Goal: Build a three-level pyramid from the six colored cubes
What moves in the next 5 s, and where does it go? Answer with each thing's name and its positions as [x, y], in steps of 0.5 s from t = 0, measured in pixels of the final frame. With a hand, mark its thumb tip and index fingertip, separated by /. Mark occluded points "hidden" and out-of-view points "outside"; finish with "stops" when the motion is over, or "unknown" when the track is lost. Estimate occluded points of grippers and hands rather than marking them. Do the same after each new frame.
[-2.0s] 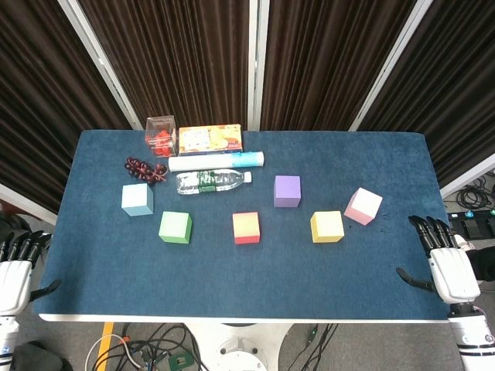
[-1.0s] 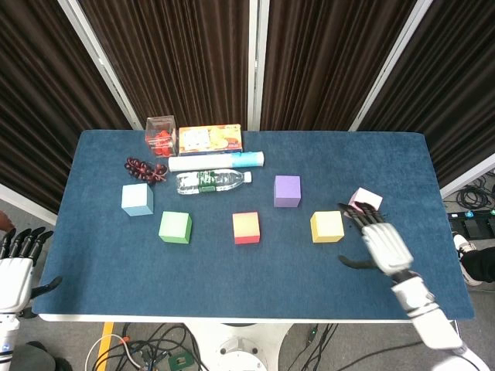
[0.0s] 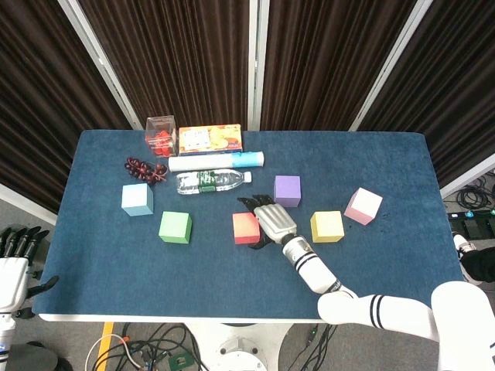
red cube: [246, 228] [247, 229] [260, 227] [268, 230] stops
green cube: [176, 227] [176, 227] [176, 227] [176, 227] [176, 227] [176, 227] [176, 227] [181, 225] [199, 223] [227, 225] [241, 227]
left robot hand: [58, 277]/[49, 231] [58, 277]/[49, 230] [59, 276]/[51, 230] [68, 273]/[63, 227] [108, 256]/[116, 210] [150, 247]/[170, 205] [163, 244]/[185, 206] [174, 241]/[190, 205] [194, 237]/[206, 205] [222, 239]/[235, 207] [235, 241]/[249, 208]
right robot hand: [250, 247]/[237, 199] [244, 243]/[233, 199] [255, 241]/[247, 196] [270, 240]/[264, 196] [304, 220]/[302, 169] [337, 213]/[343, 158] [343, 214]/[351, 161] [345, 214]/[353, 162] [351, 214]/[359, 162] [357, 214]/[367, 161] [361, 213]/[372, 160]

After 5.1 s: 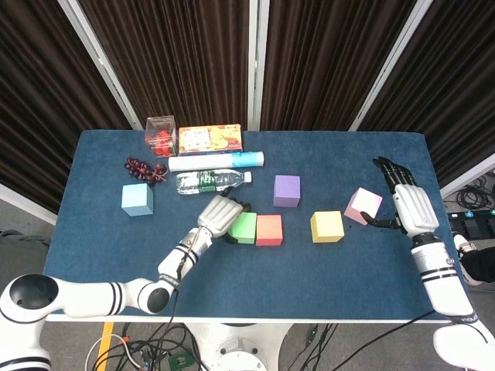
left robot hand: [237, 241]/[251, 208] [240, 241]/[253, 208] [238, 241]/[252, 207] [239, 242]/[252, 209] [241, 242]/[253, 209] [241, 241]/[254, 209] [241, 241]/[256, 208] [241, 241]/[259, 206] [208, 229]/[223, 187] [164, 216]/[170, 173] [144, 220]/[144, 176]
right robot hand: [361, 213]/[373, 160] [364, 213]/[376, 160] [364, 213]/[377, 160] [365, 213]/[378, 161] [366, 213]/[379, 161] [367, 213]/[380, 161] [367, 212]/[381, 160] [368, 212]/[381, 160] [368, 217]/[381, 164] [365, 228]/[374, 177] [353, 241]/[354, 191]

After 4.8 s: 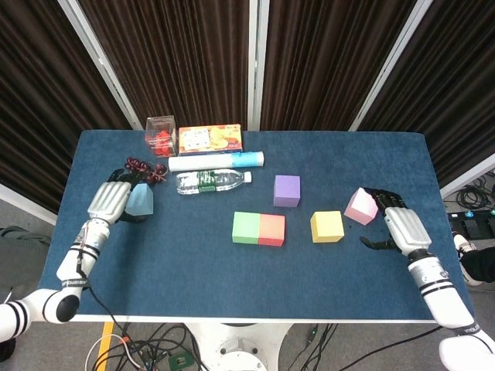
yellow cube: [327, 226] [327, 226] [327, 226] [314, 229] [301, 230] [298, 230] stops
left robot hand: [147, 218]/[148, 176] [139, 222]/[138, 175] [134, 221]/[132, 173] [132, 220]/[131, 172] [129, 220]/[128, 171] [128, 220]/[126, 171] [129, 219]/[126, 171] [129, 218]/[126, 170] [129, 218]/[126, 170] [129, 219]/[127, 170] [124, 220]/[129, 174]
right robot hand: [360, 238]/[364, 189] [341, 244]/[339, 196] [327, 240]/[324, 195] [315, 242]/[312, 196] [302, 242]/[299, 196] [297, 241]/[293, 197] [296, 242]/[292, 198] [295, 242]/[289, 198] [295, 244]/[288, 201] [305, 244]/[299, 197] [363, 226]/[369, 172]

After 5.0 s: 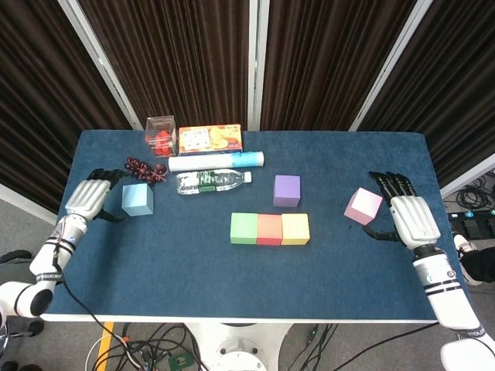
light blue cube: [138, 199] [138, 199] [138, 199] [142, 199] [175, 208] [219, 216] [247, 217] [255, 219] stops
left robot hand: [124, 220]/[129, 174] [133, 216]/[139, 176] [135, 215]/[143, 179] [139, 213]/[148, 180] [170, 222]/[180, 187] [213, 230]/[226, 191] [241, 230]/[257, 194] [249, 233]/[265, 195] [251, 236]/[272, 195] [249, 235]/[273, 199] [248, 234]/[272, 202]
right robot hand: [363, 226]/[369, 172] [365, 226]/[372, 172] [366, 225]/[373, 172] [366, 224]/[374, 171] [369, 222]/[380, 168] [377, 219]/[391, 164] [382, 217]/[397, 164] stops

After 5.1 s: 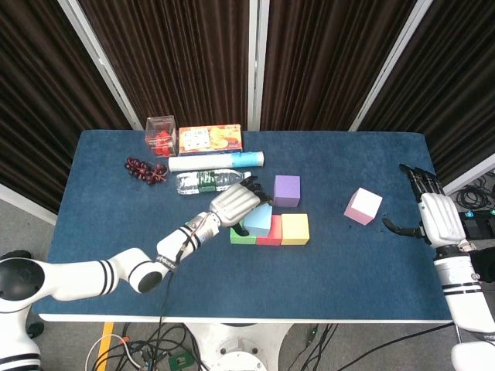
right robot hand: [383, 220]/[399, 165] [383, 217]/[400, 164] [385, 218]/[403, 164] [386, 218]/[403, 164] [386, 217]/[404, 164] [386, 217]/[404, 164] [387, 217]/[406, 164] stops

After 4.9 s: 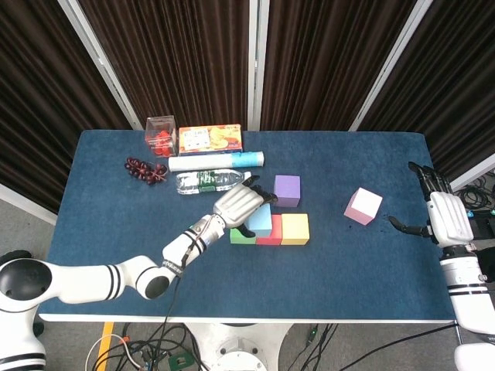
purple cube: [287, 191] [287, 191] [287, 191] [287, 191] [287, 191] [287, 191] [287, 191] [287, 191] [287, 191] [289, 187] [301, 196]
left robot hand: [254, 235]/[277, 199] [255, 236]/[278, 200] [256, 236]/[279, 201] [255, 235]/[280, 200] [245, 230]/[269, 192] [181, 212]/[191, 166] [143, 222]/[146, 174] [134, 230]/[136, 182] [127, 231]/[126, 182] [119, 229]/[116, 180] [118, 228]/[115, 180]
right robot hand: [389, 217]/[408, 163] [389, 216]/[409, 163] [389, 216]/[409, 162] [390, 216]/[410, 162] [390, 217]/[410, 163] [374, 219]/[385, 169] [327, 206]/[326, 156] [297, 203]/[289, 156] [291, 204]/[277, 160] [290, 200]/[276, 157] [302, 210]/[290, 164]

